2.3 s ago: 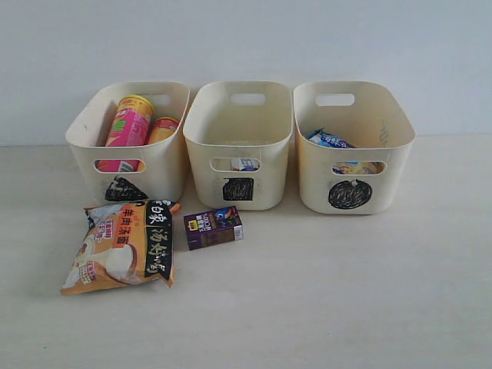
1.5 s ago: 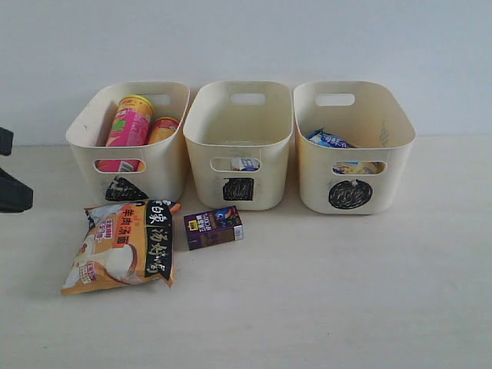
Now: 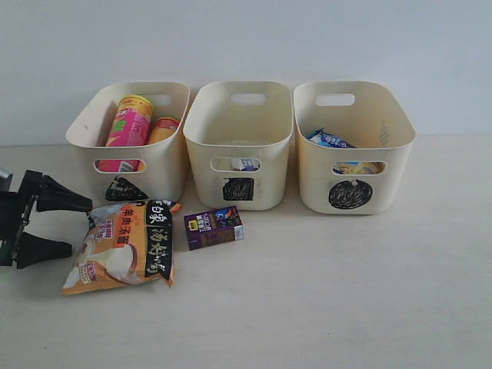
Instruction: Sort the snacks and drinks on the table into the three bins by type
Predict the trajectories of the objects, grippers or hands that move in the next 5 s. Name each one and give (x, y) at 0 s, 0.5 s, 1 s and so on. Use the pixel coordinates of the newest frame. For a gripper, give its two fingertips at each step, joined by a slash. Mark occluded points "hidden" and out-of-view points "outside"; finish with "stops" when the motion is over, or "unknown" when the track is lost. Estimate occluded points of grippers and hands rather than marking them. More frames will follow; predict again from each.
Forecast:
orange instant noodle bag: (125, 247) (148, 247) (157, 249) (150, 244) (148, 259) (148, 263) (176, 259) (199, 253) (204, 247) (191, 232) (181, 248)
purple drink carton: (214, 228) (218, 227) (227, 225) (229, 224) (229, 224) (229, 224) (243, 222) (261, 218) (271, 218) stops
robot's left gripper: (73, 252)/(94, 209) (115, 257)/(137, 221) (127, 252)/(129, 250) (114, 219)/(115, 218) (107, 240)/(112, 236) (95, 276)/(129, 239) (141, 274)/(165, 230) (166, 266)/(192, 229) (174, 248)/(178, 244) (167, 214)/(169, 213) (168, 193)/(169, 192)

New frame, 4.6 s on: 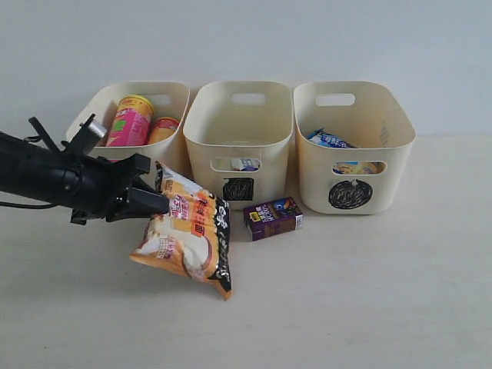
orange instant noodle bag: (188, 229) (179, 253) (178, 256) (178, 256) (178, 256) (178, 256) (163, 258) (152, 260) (149, 260) (157, 226) (202, 178)
robot's left gripper: (166, 211)/(168, 209) (168, 193)/(169, 192) (139, 209)/(141, 207) (94, 212)/(96, 210) (97, 230)/(99, 228) (118, 245)/(120, 242) (122, 252)/(123, 249) (121, 256)/(123, 254) (137, 262)/(139, 260) (119, 241)/(121, 238) (71, 193)/(73, 191)
robot's right gripper: outside outside (357, 249)/(357, 249) (263, 217)/(292, 233) (239, 211)/(269, 241) (214, 219)/(245, 245) (182, 229)/(214, 254) (162, 241)/(187, 257) (161, 247)/(183, 258) (162, 223)/(173, 226) (194, 148)/(205, 148)

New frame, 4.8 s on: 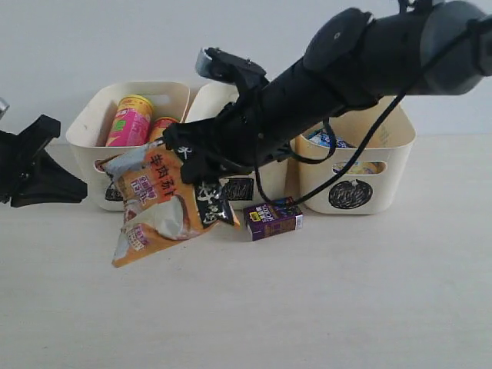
orange instant noodle bag: (165, 198) (275, 140) (386, 82) (384, 103) (373, 127) stops
robot's left gripper: (89, 196)/(91, 194) outside outside outside outside outside outside outside outside outside outside
robot's right gripper: (183, 177)/(192, 177) (355, 58)/(364, 62) (414, 65)/(422, 69) (397, 81)/(426, 94) (381, 46)/(425, 63) (287, 130)/(337, 122) (247, 203)/(313, 186) (240, 216)/(300, 204) (242, 221)/(299, 210) (240, 223)/(295, 208) (239, 227)/(292, 211)

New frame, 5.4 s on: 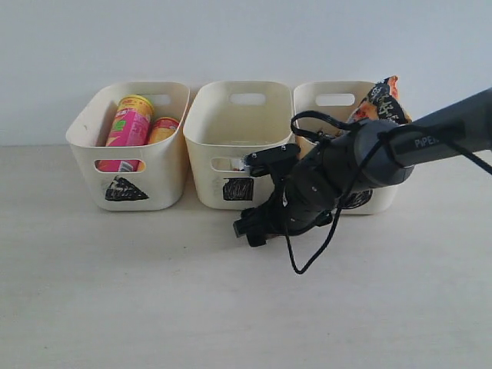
purple drink carton: (275, 218) hidden (251, 59) (244, 79) (242, 102) (239, 165) stops
robot's right gripper: (253, 237)/(298, 223) (271, 206)/(325, 192) (228, 80)/(283, 71) (224, 98)/(271, 88) (222, 98)/(269, 87) (242, 85)/(264, 80) (304, 126)/(305, 125) (479, 143)/(480, 143) outside stops

